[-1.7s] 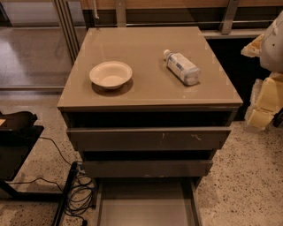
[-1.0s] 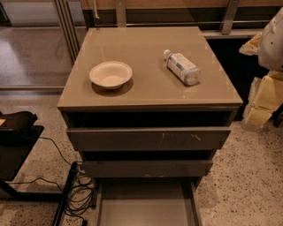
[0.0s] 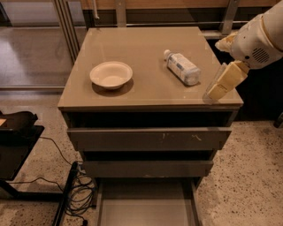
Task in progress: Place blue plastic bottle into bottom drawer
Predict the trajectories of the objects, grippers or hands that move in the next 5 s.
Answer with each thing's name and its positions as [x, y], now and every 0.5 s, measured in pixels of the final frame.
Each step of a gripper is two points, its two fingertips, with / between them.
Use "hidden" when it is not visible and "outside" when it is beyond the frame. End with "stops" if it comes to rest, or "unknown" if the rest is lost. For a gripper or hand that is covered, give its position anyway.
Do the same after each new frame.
robot gripper with yellow fingers: [207, 100]/[215, 45] [199, 96]/[209, 48] [189, 92]/[201, 49] [178, 89]/[192, 50] [167, 86]/[183, 51] [169, 84]/[184, 54] [171, 83]/[186, 57] [174, 81]/[187, 61] [176, 78]/[185, 64] [178, 77]/[185, 65] [182, 78]/[189, 65]

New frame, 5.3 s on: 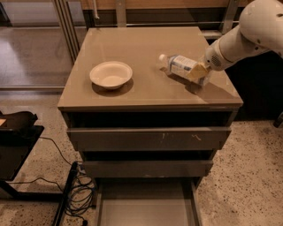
clear plastic bottle with blue label: [186, 69] [194, 71] [204, 77] [211, 92] [210, 107] [205, 121] [194, 147] [180, 173] [168, 183] [160, 185] [158, 186]
robot gripper with yellow fingers: [187, 78]/[195, 65] [197, 81]/[204, 66] [208, 89]/[215, 72] [215, 105]/[222, 87] [215, 121]/[222, 102] [211, 136]/[218, 116] [199, 167]/[207, 143] [186, 194]/[192, 169] [174, 201]/[180, 178] [166, 200]/[172, 179] [163, 201]/[169, 181]

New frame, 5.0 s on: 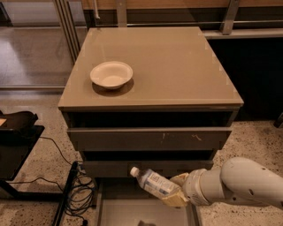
clear plastic bottle with blue label: [158, 186] [159, 190] [168, 192] [176, 194] [177, 193] [177, 194] [177, 195] [177, 194] [173, 198] [167, 202] [166, 203]
robot gripper with yellow fingers: [163, 201]/[169, 181] [163, 204]/[170, 185] [171, 207]/[177, 190] [180, 209]/[185, 192] [181, 208]/[187, 192] [180, 208]/[186, 193] [180, 208]/[186, 194] [179, 208]/[185, 194] [175, 211]/[181, 197] [170, 214]/[177, 200] [169, 216]/[176, 201]

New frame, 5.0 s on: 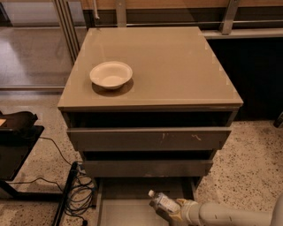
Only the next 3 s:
clear plastic bottle with blue label: [166, 203] [164, 203] [160, 203] stops
robot gripper with yellow fingers: [169, 216]/[176, 201] [167, 215]/[173, 201] [163, 214]/[169, 200] [162, 217]/[168, 203] stops

